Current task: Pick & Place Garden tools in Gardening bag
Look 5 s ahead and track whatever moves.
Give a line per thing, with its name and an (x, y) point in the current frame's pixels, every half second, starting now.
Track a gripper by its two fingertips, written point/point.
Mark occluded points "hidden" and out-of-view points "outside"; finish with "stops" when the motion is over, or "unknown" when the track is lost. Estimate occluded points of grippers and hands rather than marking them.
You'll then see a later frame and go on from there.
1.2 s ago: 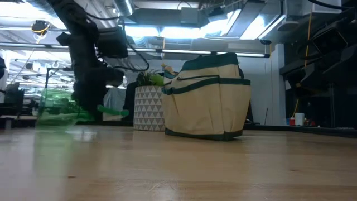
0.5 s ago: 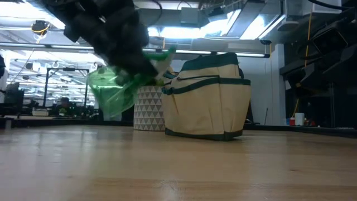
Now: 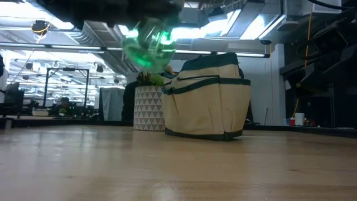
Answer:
green spray bottle: (151, 40) (183, 36) (203, 40) (208, 56) (212, 72) (215, 79) (217, 82) stops
robot's left gripper: (181, 21)/(180, 11) (198, 2)/outside (223, 26)/(229, 20) (224, 45)/(231, 39) (226, 60)/(233, 54) (231, 67)/(239, 62) (223, 60)/(233, 53) (186, 54)/(190, 47) (174, 44)/(173, 37) (137, 49)/(134, 41) (117, 74)/(117, 68)

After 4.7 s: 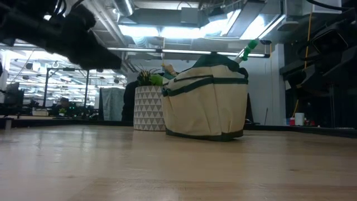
robot's left gripper: (121, 66)/(121, 61) (115, 76)/(109, 70) (114, 64)/(106, 56) (107, 65)/(98, 57) stops

